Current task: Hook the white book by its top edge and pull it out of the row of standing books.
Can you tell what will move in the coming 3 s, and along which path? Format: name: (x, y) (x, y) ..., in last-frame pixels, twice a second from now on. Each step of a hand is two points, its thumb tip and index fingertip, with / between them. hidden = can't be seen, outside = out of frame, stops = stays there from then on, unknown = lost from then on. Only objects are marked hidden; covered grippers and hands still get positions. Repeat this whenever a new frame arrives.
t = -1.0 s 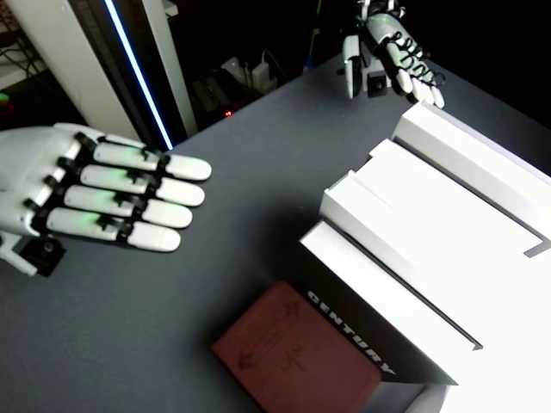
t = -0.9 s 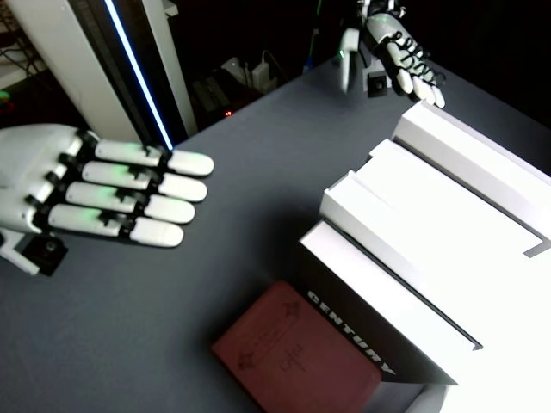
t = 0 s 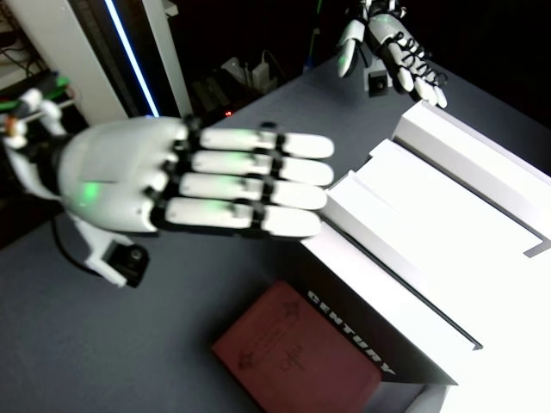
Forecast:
white book with dark cover graphic: (392, 277) (392, 277) (384, 265) (355, 247) (314, 231) (290, 222) (290, 222)
left white robot hand: (231, 175)/(332, 147) (264, 184)/(372, 178) (272, 176)/(379, 174) (240, 160)/(328, 164) (193, 148)/(253, 168) (160, 144)/(203, 171) (148, 151)/(191, 173)
right white robot hand: (342, 76)/(409, 90) (344, 81)/(408, 92) (345, 81)/(408, 91) (348, 78)/(412, 85) (352, 74)/(417, 79) (355, 73)/(424, 74) (356, 73)/(430, 73)

